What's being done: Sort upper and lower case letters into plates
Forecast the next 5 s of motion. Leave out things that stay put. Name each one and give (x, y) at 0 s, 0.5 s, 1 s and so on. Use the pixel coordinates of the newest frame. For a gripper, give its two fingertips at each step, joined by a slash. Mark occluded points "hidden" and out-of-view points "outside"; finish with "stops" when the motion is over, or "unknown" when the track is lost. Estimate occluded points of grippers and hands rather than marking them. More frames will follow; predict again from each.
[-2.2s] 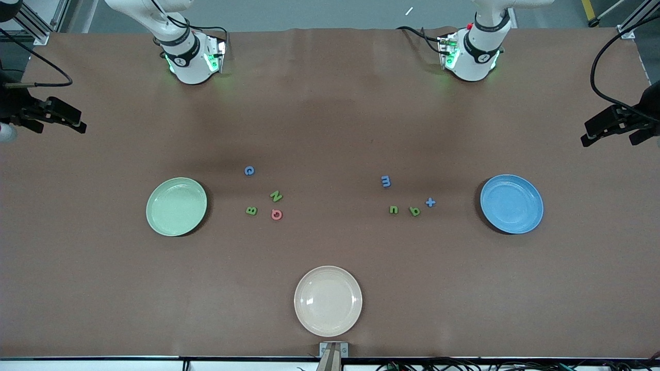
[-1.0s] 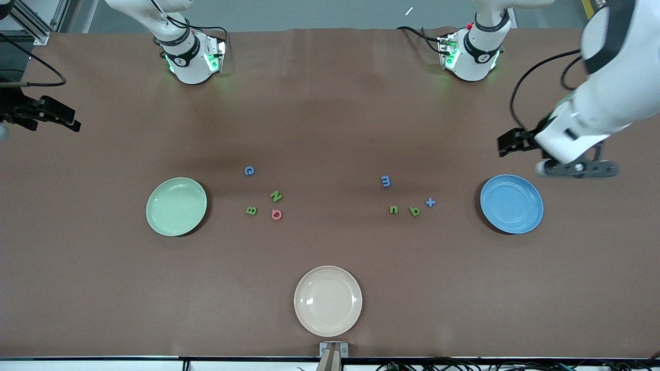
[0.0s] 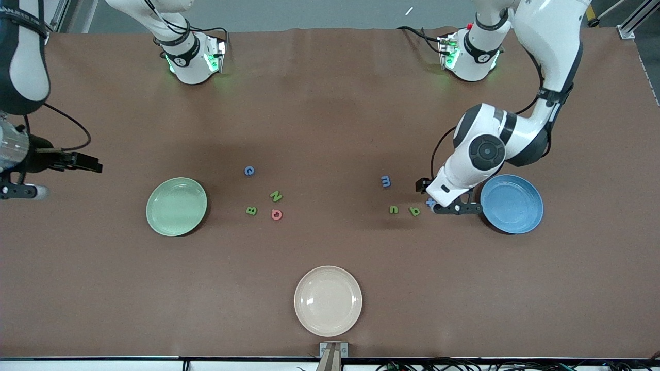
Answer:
green letter B: (252, 210) (252, 210) (252, 210) (252, 210) (252, 210) (252, 210) (252, 210) (252, 210) hidden hidden (192, 207)
blue letter x: (430, 202) hidden hidden hidden hidden hidden hidden (513, 187) (514, 191) stops
robot's left gripper: (422, 192)/(451, 192) (418, 200)/(443, 200) (422, 202)/(442, 203) (421, 205)/(437, 206) (426, 206)/(435, 207) (450, 203)/(460, 203) (497, 187)/(508, 188) (514, 188)/(525, 190) (511, 195)/(520, 196) stops
robot's right gripper: (67, 168)/(102, 170) (143, 188)/(172, 193) (209, 200)/(235, 207) (226, 203)/(249, 212) (236, 208)/(256, 215) (239, 208)/(258, 214) (246, 211)/(256, 214) (234, 208)/(243, 211) (188, 209)/(198, 211) stops

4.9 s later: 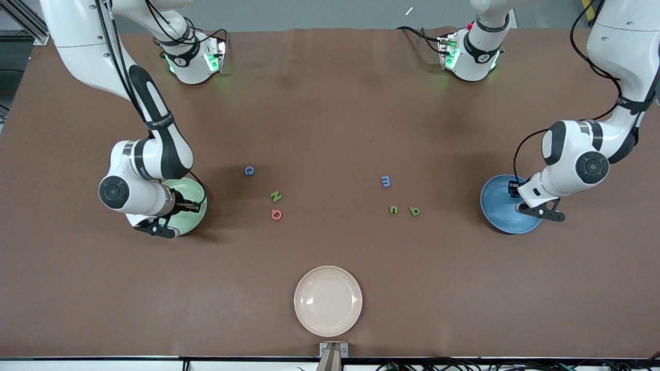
blue letter G: (249, 170) (249, 170) (249, 170) (249, 170) (249, 170) hidden hidden hidden (238, 173) (213, 180) (171, 193)
robot's left gripper: (513, 196)/(523, 198) (513, 193)/(534, 198) (488, 187)/(518, 192) (427, 200)/(455, 196) (403, 213)/(427, 202) (403, 217)/(422, 207) (405, 216)/(420, 208) (408, 215)/(417, 210) (410, 217)/(417, 213) (437, 212)/(445, 209) (479, 204)/(488, 203)
robot's right gripper: (189, 205)/(198, 208) (177, 202)/(200, 208) (195, 191)/(219, 202) (207, 170)/(229, 183) (224, 170)/(244, 184) (238, 167)/(258, 181) (239, 166)/(257, 181) (240, 166)/(253, 177) (243, 170)/(249, 175) (209, 181)/(215, 187) (163, 193)/(171, 198)

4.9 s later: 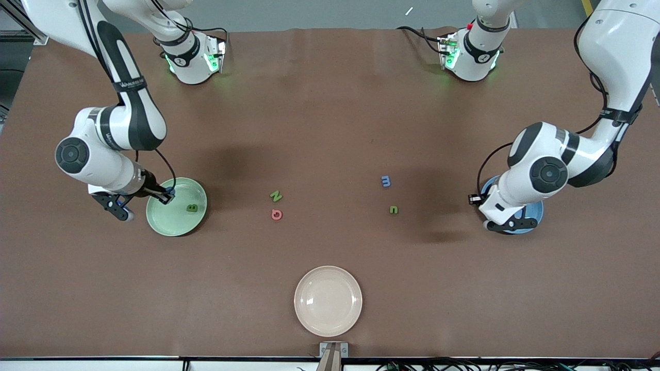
robot's left gripper: (477, 204)/(485, 204) (487, 202)/(495, 202) (490, 198)/(498, 199) (490, 197)/(498, 198) (490, 197)/(507, 200) (476, 190)/(506, 193) (433, 189)/(462, 190) (398, 198)/(427, 196) (376, 203)/(403, 202) (380, 209)/(402, 207) (383, 210)/(402, 208)
robot's right gripper: (165, 192)/(172, 198) (172, 199)/(179, 204) (177, 196)/(184, 202) (163, 189)/(183, 207) (214, 180)/(232, 201) (246, 179)/(263, 198) (263, 180)/(279, 198) (266, 180)/(282, 198) (268, 185)/(282, 199) (271, 191)/(277, 198) (248, 194)/(254, 201)

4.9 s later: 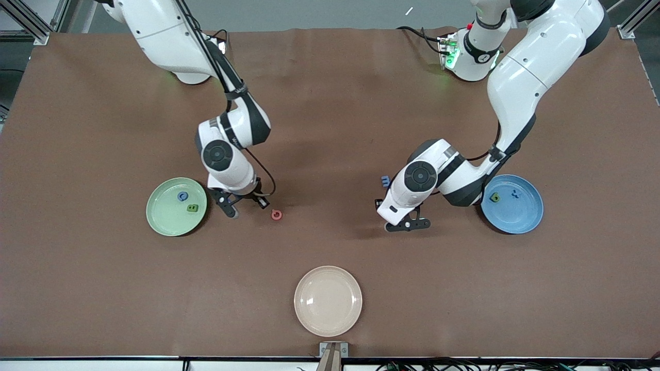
robot's left gripper: (383, 210)/(402, 208) (385, 210)/(400, 208) (389, 210)/(396, 209) (395, 215)/(403, 214) (437, 209)/(444, 209) (485, 202)/(493, 203) (509, 205)/(517, 206) (512, 210)/(520, 211) (512, 211)/(521, 212) (499, 209)/(527, 215) (464, 202)/(494, 202)
robot's right gripper: (259, 196)/(265, 202) (209, 193)/(215, 199) (171, 196)/(177, 202) (155, 199)/(162, 204) (161, 202)/(168, 207) (161, 194)/(180, 210) (210, 195)/(227, 214) (246, 194)/(259, 216) (265, 201)/(271, 226) (276, 201)/(280, 226) (274, 203)/(277, 225)

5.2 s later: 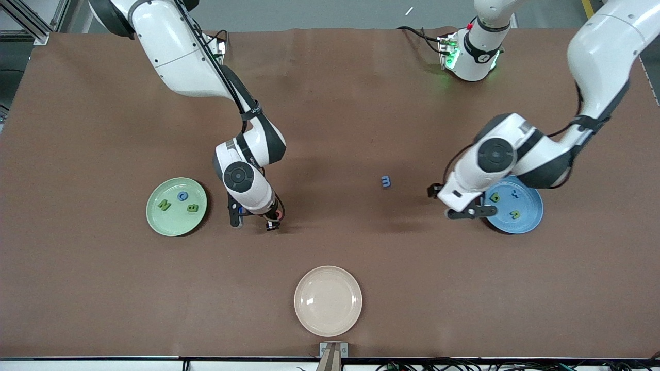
red letter Q: (276, 214) (262, 217) (237, 220) (205, 214) (180, 209) stops
blue letter m: (386, 181) hidden hidden hidden hidden hidden hidden hidden hidden hidden (509, 191)
robot's left gripper: (434, 196)/(463, 193) (393, 188)/(420, 180) (371, 187)/(396, 178) (374, 185)/(394, 178) (375, 187)/(393, 180) (378, 186)/(389, 182) (380, 186)/(387, 184) (399, 196)/(407, 194) (451, 196)/(459, 195) (497, 194)/(505, 194) (509, 192)/(517, 193)
robot's right gripper: (275, 208)/(278, 224) (274, 211)/(276, 222) (235, 213)/(240, 223) (194, 205)/(201, 215) (174, 204)/(180, 212) (171, 207)/(178, 214) (172, 207)/(179, 215) (166, 197)/(182, 215) (150, 184)/(175, 194) (117, 163)/(149, 166) (77, 160)/(112, 162)

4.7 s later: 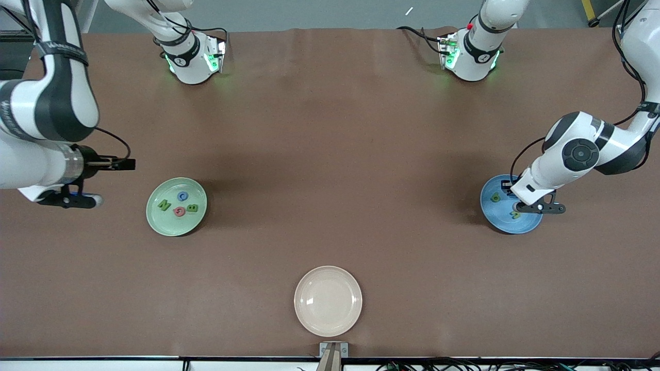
robot's left gripper: (509, 193)/(518, 194) (506, 192)/(514, 192) (505, 191)/(513, 192) (504, 191)/(512, 192) (501, 191)/(518, 193) (501, 200)/(530, 202) (502, 207)/(531, 208) (471, 202)/(500, 204) (452, 201)/(480, 201) (456, 202)/(486, 202) (480, 202)/(511, 203)
robot's right gripper: (99, 161)/(133, 163) (67, 162)/(104, 164) (60, 162)/(98, 164) (63, 163)/(101, 164) (59, 160)/(97, 161) (49, 148)/(88, 150) (29, 132)/(70, 132) (19, 114)/(62, 114) (20, 109)/(63, 108) stops

